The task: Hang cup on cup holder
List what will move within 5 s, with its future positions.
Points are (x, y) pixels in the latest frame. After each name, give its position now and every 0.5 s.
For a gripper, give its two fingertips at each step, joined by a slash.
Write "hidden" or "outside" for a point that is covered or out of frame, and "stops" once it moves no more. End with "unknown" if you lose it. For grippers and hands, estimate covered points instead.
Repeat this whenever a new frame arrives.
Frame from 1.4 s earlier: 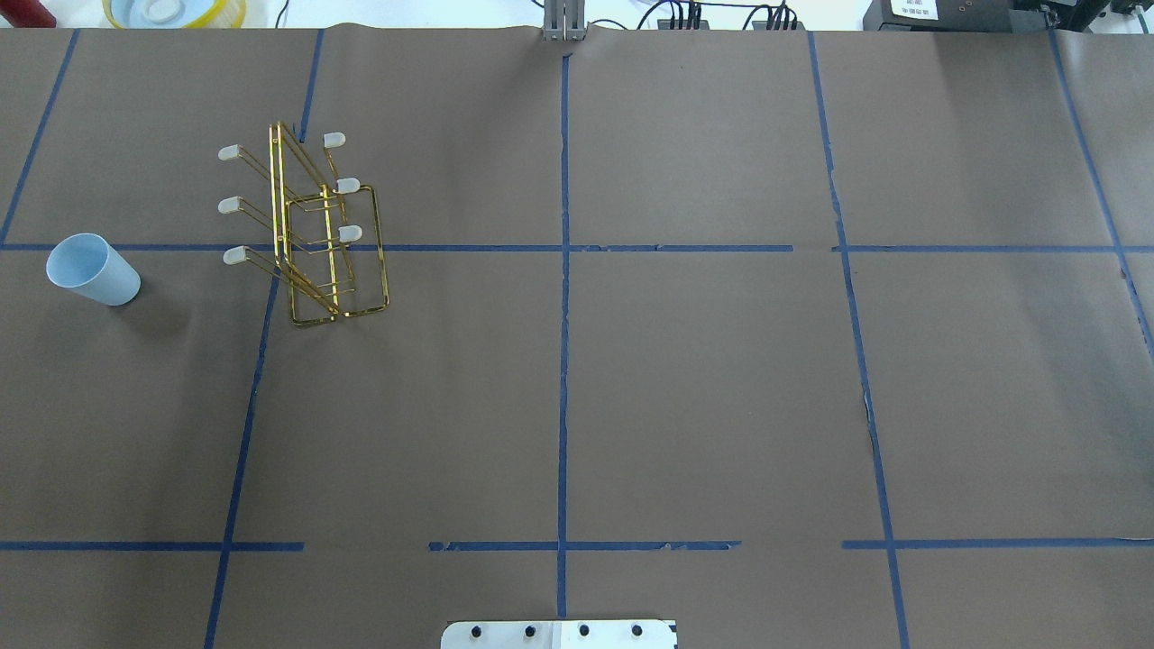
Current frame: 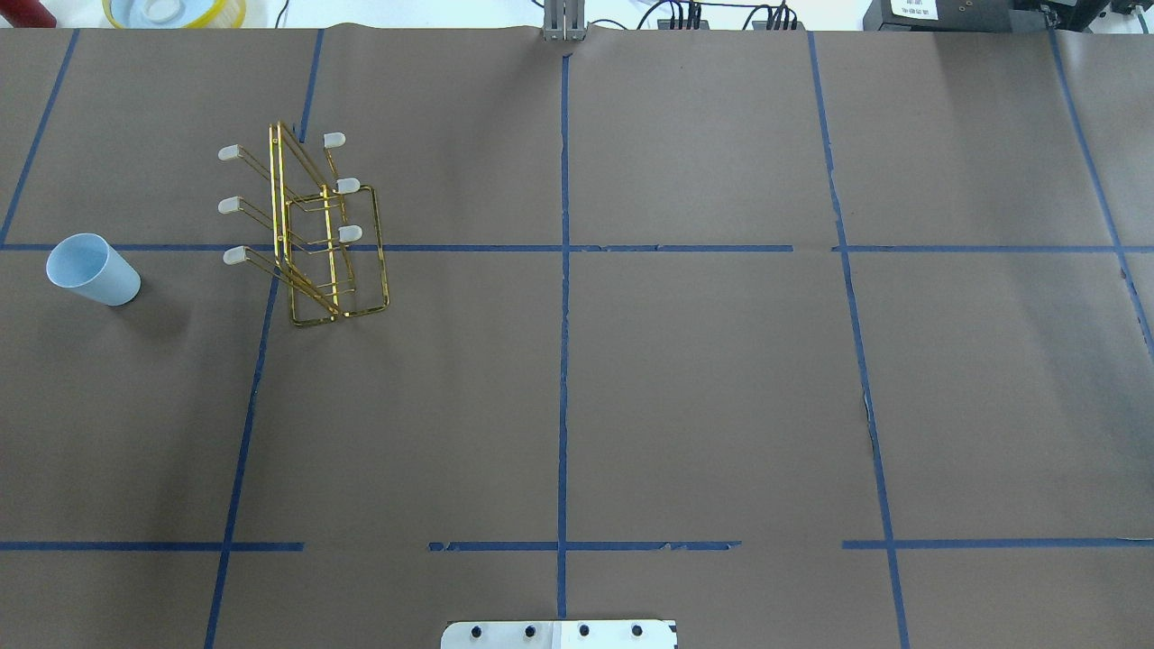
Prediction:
robot's left gripper: outside outside outside outside outside outside outside/(9, 131) outside/(28, 147) outside/(41, 182) outside/(49, 210) outside/(59, 230)

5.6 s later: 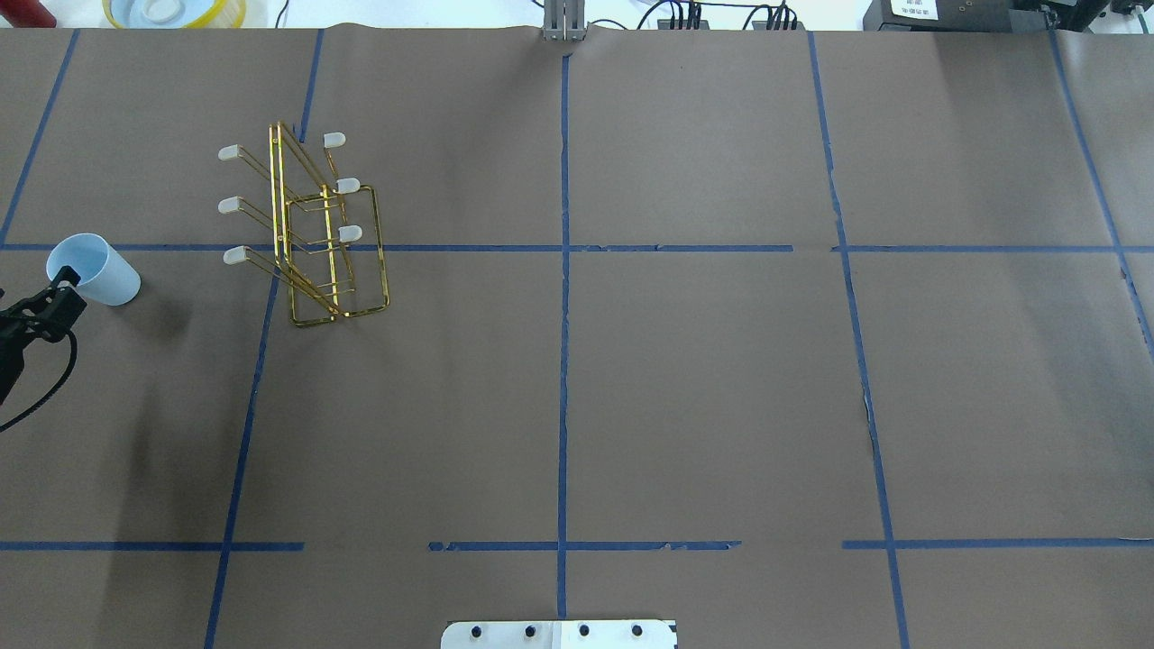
robot's left gripper: (1, 285)/(73, 273) (12, 301)/(88, 295) (35, 315)/(109, 310) (42, 325)/(113, 319) (51, 321)/(119, 313) (57, 303)/(123, 293) (69, 287)/(135, 276) (74, 277)/(139, 266) (71, 263)/(136, 250) stops

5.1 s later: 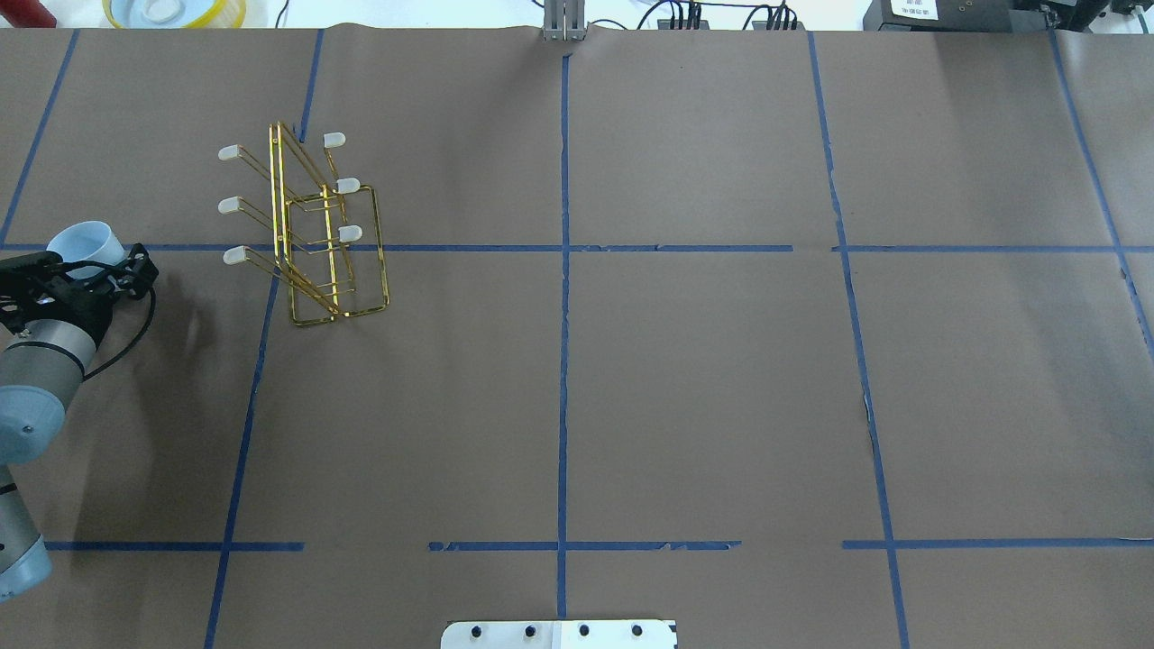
light blue cup: (94, 256) (95, 257) (99, 253) (88, 224) (78, 194) (77, 182) (69, 172) (41, 156) (19, 148) (31, 185) (62, 230)
robot's left gripper: (79, 263)/(143, 250) (88, 268)/(146, 256) (104, 263)/(150, 255) (106, 238)/(156, 240) (78, 193)/(136, 204) (66, 179)/(127, 199) (45, 155)/(105, 190) outside/(54, 161) outside outside/(1, 164) (44, 180)/(32, 207)

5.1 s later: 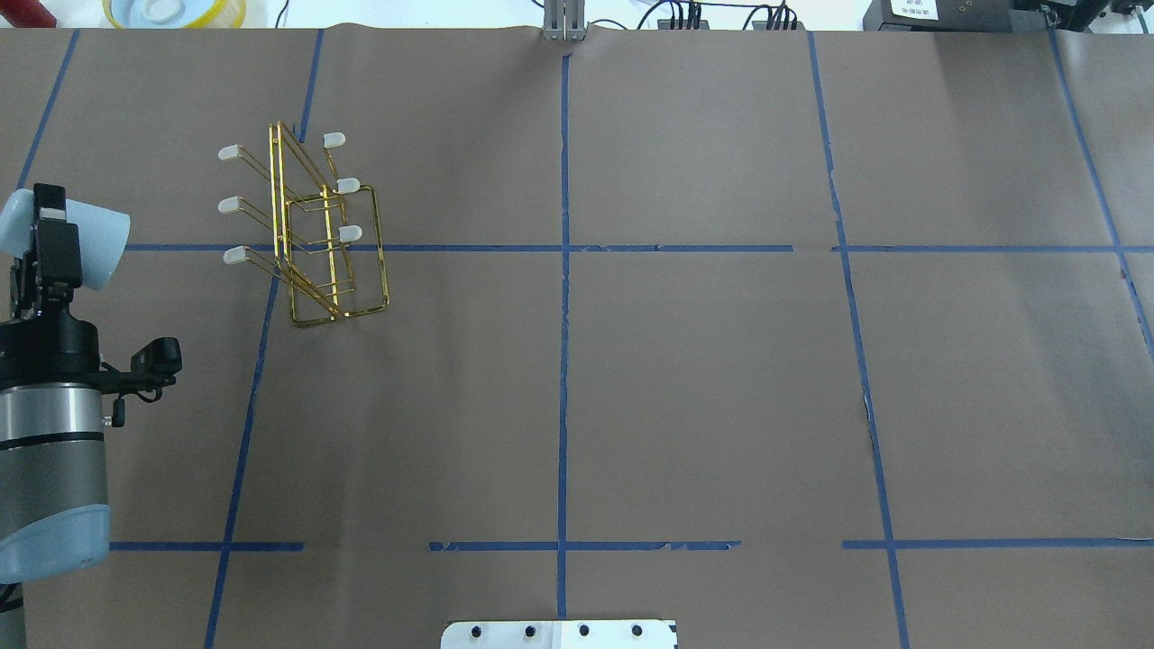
light blue cup: (67, 236) (113, 253) (156, 257) (181, 259) (191, 256) (202, 253) (213, 251) (223, 251) (227, 251) (241, 261) (246, 270)
robot's left gripper: (50, 185)/(35, 211) (106, 207)/(81, 228) (151, 214)/(123, 234) (175, 216)/(147, 235) (176, 207)/(148, 227) (196, 208)/(168, 227) (212, 211)/(182, 230) (221, 211)/(191, 230) (227, 211)/(197, 230) (227, 212)/(198, 230) (232, 214)/(194, 239)

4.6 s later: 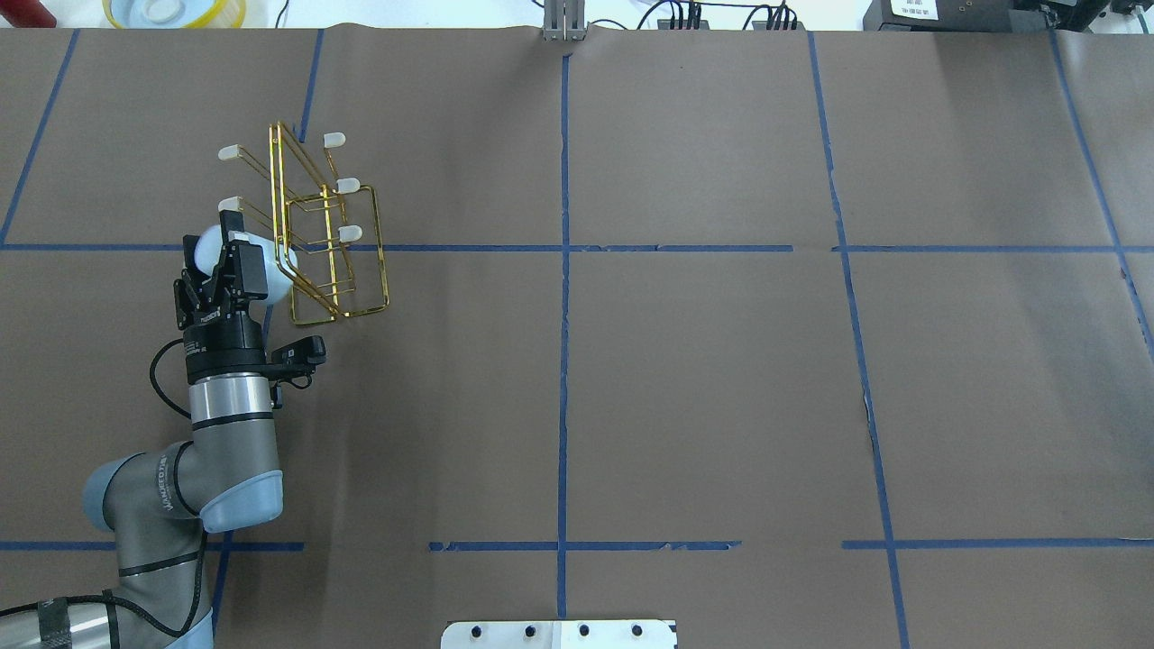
robot's left gripper: (228, 212)/(197, 232) (231, 213)/(192, 238) (190, 200)/(157, 229) (98, 192)/(87, 225) (28, 191)/(83, 226) (33, 204)/(137, 231) (73, 218)/(152, 227) (115, 226)/(177, 246) (96, 218)/(152, 244) (66, 258)/(121, 280) outside/(24, 244)

